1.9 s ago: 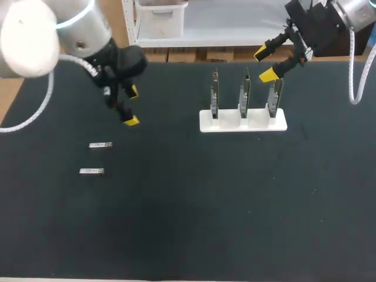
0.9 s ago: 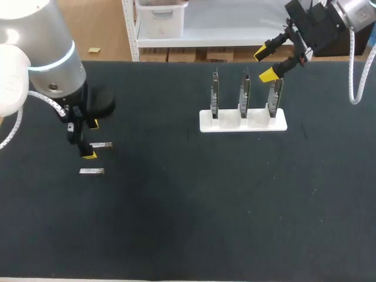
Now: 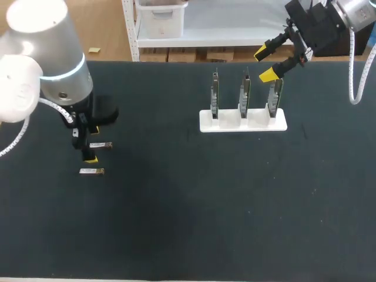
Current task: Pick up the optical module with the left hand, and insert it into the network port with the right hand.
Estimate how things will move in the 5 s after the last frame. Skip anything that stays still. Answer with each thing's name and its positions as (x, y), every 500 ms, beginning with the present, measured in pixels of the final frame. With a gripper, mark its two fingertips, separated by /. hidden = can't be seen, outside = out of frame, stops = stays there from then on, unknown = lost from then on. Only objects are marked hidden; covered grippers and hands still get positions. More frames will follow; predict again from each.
silver optical module with white label: (100, 145) (100, 145) (102, 147) (110, 139) (123, 97) (144, 41) (198, 15) (226, 20) (241, 29) (246, 38) (248, 45)
robot's left gripper: (94, 134)/(93, 160) (94, 138)/(92, 164) (93, 146)/(92, 158) (97, 149)/(97, 152) (112, 113)/(112, 116) (136, 46)/(137, 49) (196, 25)/(197, 28) (227, 29)/(227, 32) (240, 39)/(241, 43) (245, 49)/(246, 53) (248, 53)/(249, 56)

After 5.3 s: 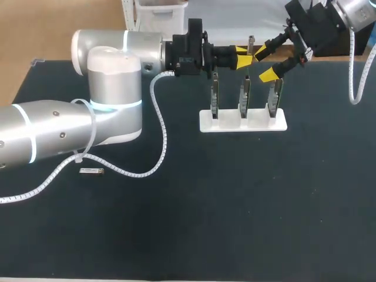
silver optical module with white label: (250, 48) (249, 50) (248, 53) (248, 55) stops
robot's left gripper: (250, 56)/(250, 59) (248, 59)/(249, 62) (247, 62)/(248, 65) (248, 64)/(248, 67) stops
robot's right gripper: (262, 79)/(257, 59) (262, 79)/(257, 59) (262, 79)/(257, 59) (262, 79)/(257, 59) (262, 79)/(257, 59) (262, 79)/(257, 59) (262, 79)/(257, 59) (262, 68)/(258, 48) (261, 62)/(255, 42) (256, 62)/(249, 42) (252, 62)/(246, 42)

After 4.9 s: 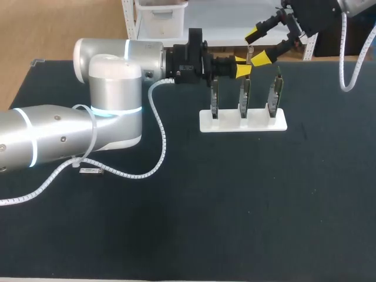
robot's left gripper: (249, 66)/(250, 69) (249, 66)/(250, 69) (249, 66)/(250, 69) (249, 66)/(250, 69) (248, 61)/(251, 74) (245, 62)/(249, 81) (240, 65)/(243, 85) (238, 68)/(240, 90) (236, 71)/(238, 93) (236, 74)/(238, 95) (238, 74)/(240, 96)
robot's right gripper: (253, 63)/(247, 43) (251, 62)/(245, 42) (249, 57)/(246, 46) (248, 54)/(247, 51) (248, 54)/(248, 51) stops

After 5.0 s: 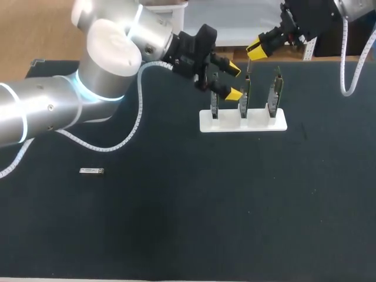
silver optical module with white label: (249, 61) (250, 60) (249, 60) (249, 61) (248, 63) (248, 65) (247, 67) (247, 69) stops
robot's right gripper: (250, 56)/(249, 53) (250, 56)/(249, 53) (250, 56)/(249, 53) (249, 56)/(249, 53) (248, 60)/(247, 56) (248, 62)/(247, 58) (247, 64)/(247, 61) (247, 66)/(246, 63) (247, 66)/(246, 63) (250, 66)/(247, 49) (249, 56)/(247, 46)

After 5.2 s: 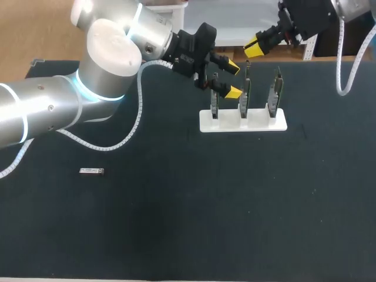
silver optical module with white label: (247, 72) (247, 74) (247, 78) (246, 80) stops
robot's right gripper: (247, 54)/(246, 51) (246, 60)/(246, 60) (246, 66)/(246, 66) (246, 69)/(246, 69) (245, 69)/(245, 69) (246, 71)/(246, 71) (244, 67)/(244, 67) (264, 49)/(264, 48) (289, 55)/(289, 55) (295, 62)/(295, 62) (295, 63)/(295, 63)

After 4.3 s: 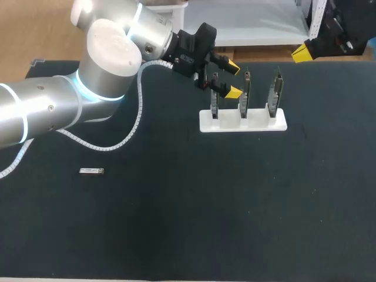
robot's left gripper: (237, 72)/(239, 94) (237, 72)/(239, 94) (237, 72)/(239, 94) (237, 72)/(239, 94) (237, 72)/(239, 94) (235, 58)/(237, 81) (201, 45)/(200, 73) (124, 75)/(123, 105) (86, 117)/(85, 150) (79, 145)/(77, 176) (81, 155)/(77, 185)
robot's right gripper: (294, 60)/(294, 60) (295, 62)/(295, 62) (295, 64)/(294, 62) (297, 71)/(291, 56) stops

